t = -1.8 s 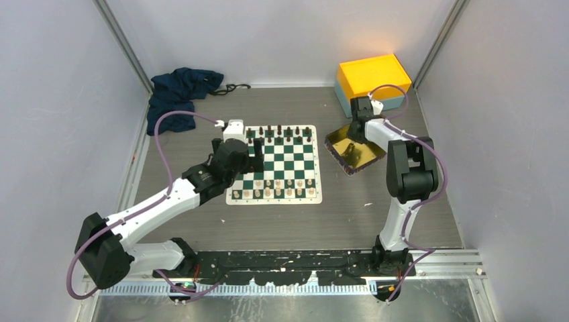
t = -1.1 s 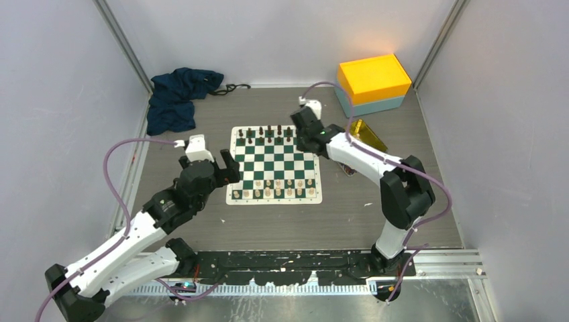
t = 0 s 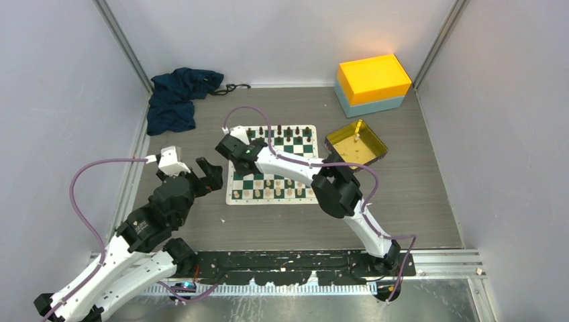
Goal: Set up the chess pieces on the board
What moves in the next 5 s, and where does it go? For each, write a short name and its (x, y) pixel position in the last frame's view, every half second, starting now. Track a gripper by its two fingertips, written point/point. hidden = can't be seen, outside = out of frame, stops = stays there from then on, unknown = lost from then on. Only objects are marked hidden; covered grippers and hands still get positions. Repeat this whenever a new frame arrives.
robot's left gripper: (194, 173)/(221, 166) (195, 174)/(222, 168) (196, 175)/(222, 168) (195, 175)/(221, 169) (202, 174)/(229, 168) (226, 179)/(252, 177) (238, 175)/(261, 175) (244, 172)/(260, 171) (244, 171)/(254, 170) stops
robot's right gripper: (246, 170)/(249, 169) (247, 172)/(250, 171) (246, 174)/(251, 172) (246, 174)/(251, 172) (259, 141)/(266, 140) (318, 126)/(325, 127) (325, 136)/(331, 137) stops

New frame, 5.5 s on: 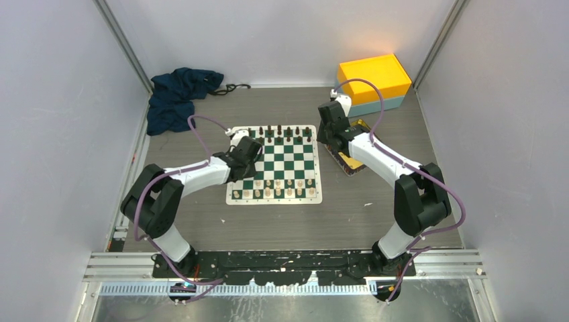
robot's left gripper: (247, 171)/(249, 171) (242, 176)/(245, 176) (245, 180)/(247, 180) (246, 180)/(249, 180) (242, 181)/(250, 179) (227, 164)/(247, 159) (222, 159)/(246, 154) (219, 159)/(244, 155) stops
robot's right gripper: (322, 135)/(329, 136) (323, 137)/(329, 138) (323, 137)/(330, 138) (324, 138)/(330, 139) (324, 138)/(330, 139) (343, 131)/(356, 136) (347, 135)/(361, 140) (351, 132)/(364, 137) (354, 132)/(361, 135) stops

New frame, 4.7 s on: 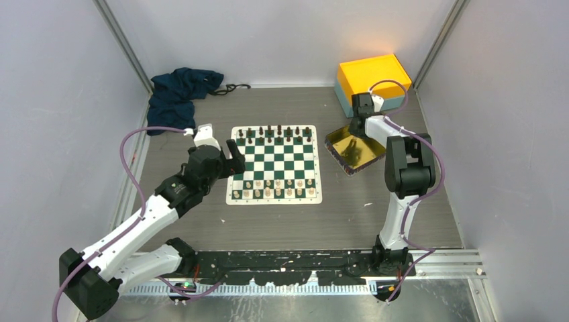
robot's left gripper: (218, 161)/(243, 157) (215, 162)/(240, 158) (207, 166)/(232, 161) (197, 169)/(222, 163) (190, 171)/(216, 164) (190, 171)/(215, 164) (188, 171)/(214, 164) (184, 166)/(210, 159) stops
robot's right gripper: (357, 135)/(357, 135) (358, 137)/(359, 137) (328, 132)/(329, 132) (273, 150)/(274, 150) (248, 161)/(249, 161) (246, 169)/(247, 169) (238, 172)/(239, 172) (236, 180)/(237, 180) stops

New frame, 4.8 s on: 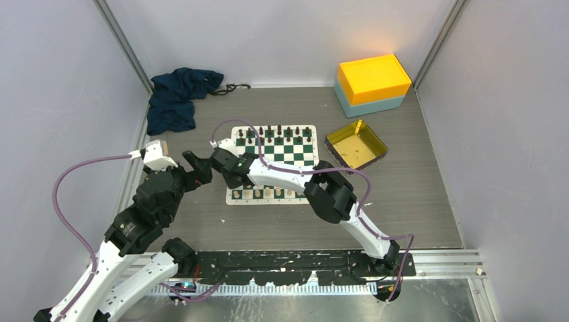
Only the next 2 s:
robot's left gripper: (184, 166)/(210, 159) (184, 166)/(210, 159) (182, 164)/(208, 157) (179, 161)/(206, 153) (195, 160)/(222, 152)
robot's right gripper: (234, 183)/(237, 182) (233, 184)/(239, 181) (231, 180)/(237, 177) (238, 167)/(245, 164) (322, 133)/(338, 133)

